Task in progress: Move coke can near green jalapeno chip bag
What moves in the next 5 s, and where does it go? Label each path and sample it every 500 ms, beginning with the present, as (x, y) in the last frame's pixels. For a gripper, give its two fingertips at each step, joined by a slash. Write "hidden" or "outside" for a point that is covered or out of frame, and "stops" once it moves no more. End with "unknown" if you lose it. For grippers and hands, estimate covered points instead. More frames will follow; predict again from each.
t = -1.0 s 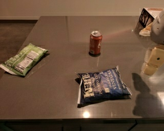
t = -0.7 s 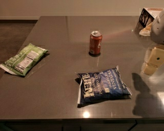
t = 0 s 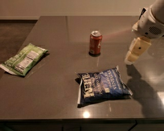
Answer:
red coke can: (96, 43) (96, 43) (96, 43) (96, 43) (96, 43) (95, 42) (92, 41) (80, 42) (68, 44) (60, 46) (52, 49)
robot gripper: (128, 63)/(131, 49) (117, 54)/(121, 42) (105, 47)/(111, 37) (96, 46)/(102, 36) (91, 46)/(97, 36) (90, 43)/(94, 37) (87, 41)/(90, 36) (76, 42)/(79, 37) (63, 45)/(67, 39) (55, 48)/(59, 42) (48, 51)/(51, 45)

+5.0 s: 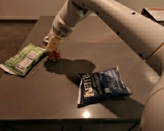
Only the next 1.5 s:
red coke can: (52, 49) (49, 51) stops
robot gripper: (48, 51)/(51, 45) (45, 53)/(48, 47) (45, 56)/(48, 46) (45, 58)/(47, 44)

